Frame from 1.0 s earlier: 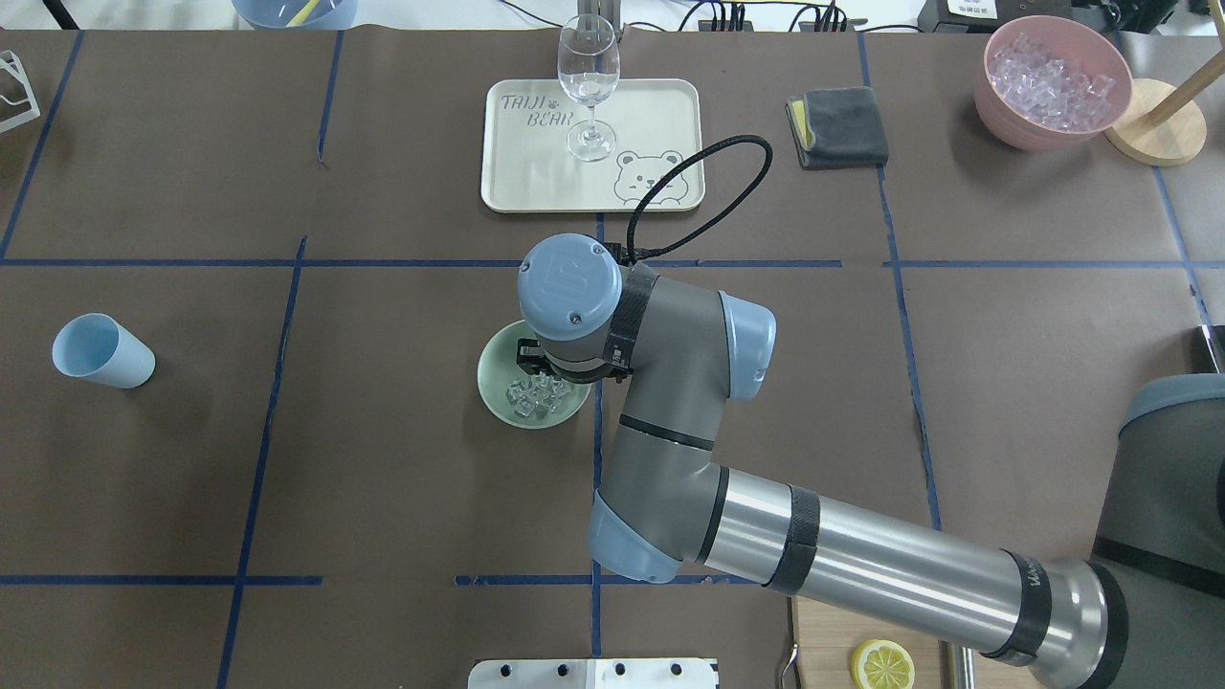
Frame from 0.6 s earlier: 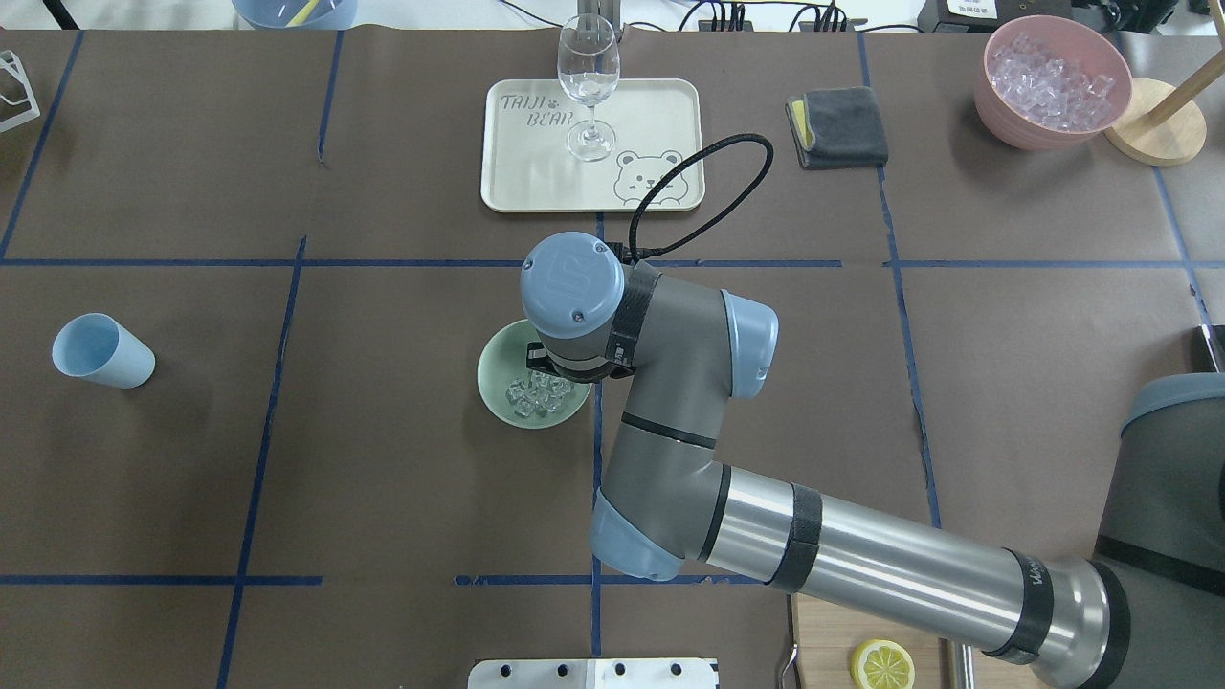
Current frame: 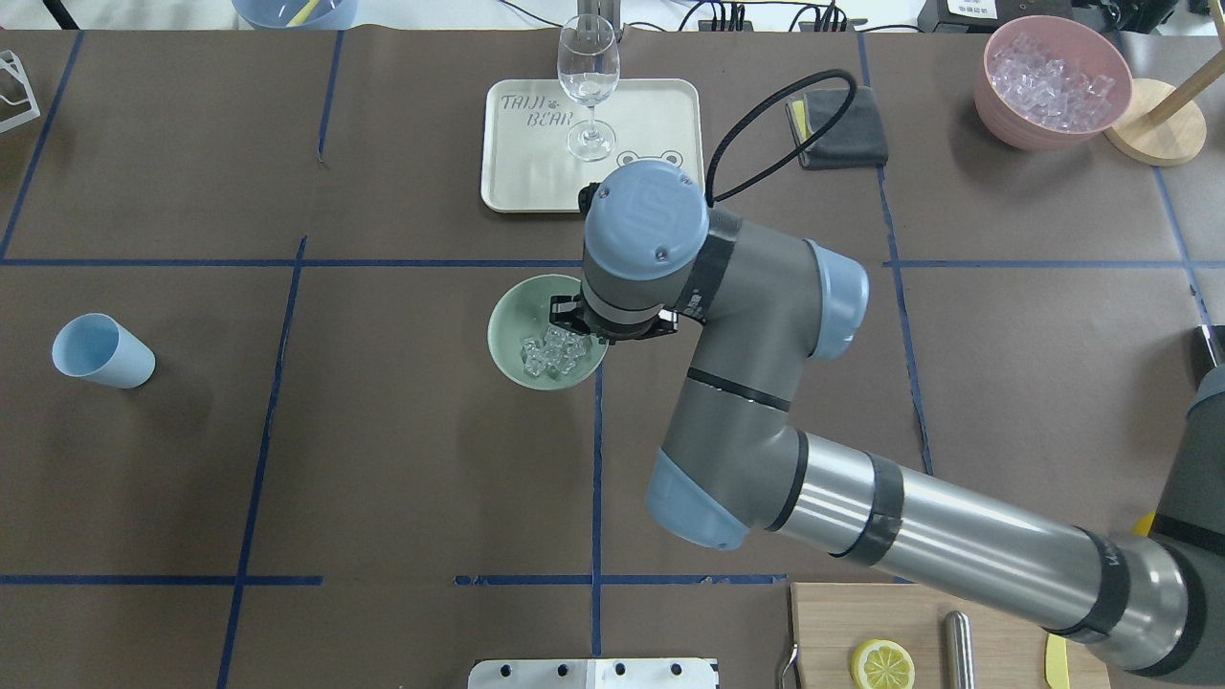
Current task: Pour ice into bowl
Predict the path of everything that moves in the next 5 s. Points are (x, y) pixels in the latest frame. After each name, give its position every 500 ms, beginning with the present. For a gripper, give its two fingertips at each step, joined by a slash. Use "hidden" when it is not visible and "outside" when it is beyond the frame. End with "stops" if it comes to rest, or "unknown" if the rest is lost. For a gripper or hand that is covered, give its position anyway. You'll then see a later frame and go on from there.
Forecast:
green bowl with ice: (547, 333) (662, 293) (796, 308) (931, 329) (1010, 343) stops
robot's right gripper: (605, 337)/(609, 337) (709, 292)/(713, 292) (908, 292)/(911, 292) (1032, 323)/(1035, 322) (1042, 338)/(1045, 337) (1035, 342)/(1051, 338) (1066, 310)/(1123, 298) outside outside outside outside

